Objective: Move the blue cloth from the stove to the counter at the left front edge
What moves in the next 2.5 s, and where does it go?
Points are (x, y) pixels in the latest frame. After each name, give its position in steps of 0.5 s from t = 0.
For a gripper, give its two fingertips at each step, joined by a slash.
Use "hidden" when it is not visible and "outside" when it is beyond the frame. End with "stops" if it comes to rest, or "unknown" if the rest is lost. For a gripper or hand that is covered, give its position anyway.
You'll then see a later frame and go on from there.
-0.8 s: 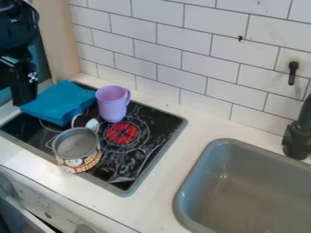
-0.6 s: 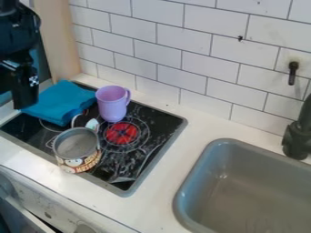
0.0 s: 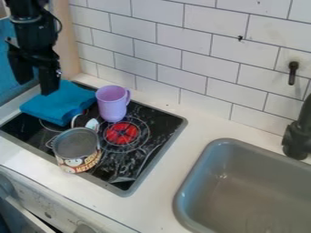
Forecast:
blue cloth: (60, 103) (59, 103) (56, 104) (39, 116) (8, 141) (12, 139)
black robot gripper: (25, 82)/(50, 93) (39, 85)/(62, 93) (43, 94)/(66, 101) (31, 109)/(52, 116) (0, 133)/(16, 144) (0, 124)/(22, 134)

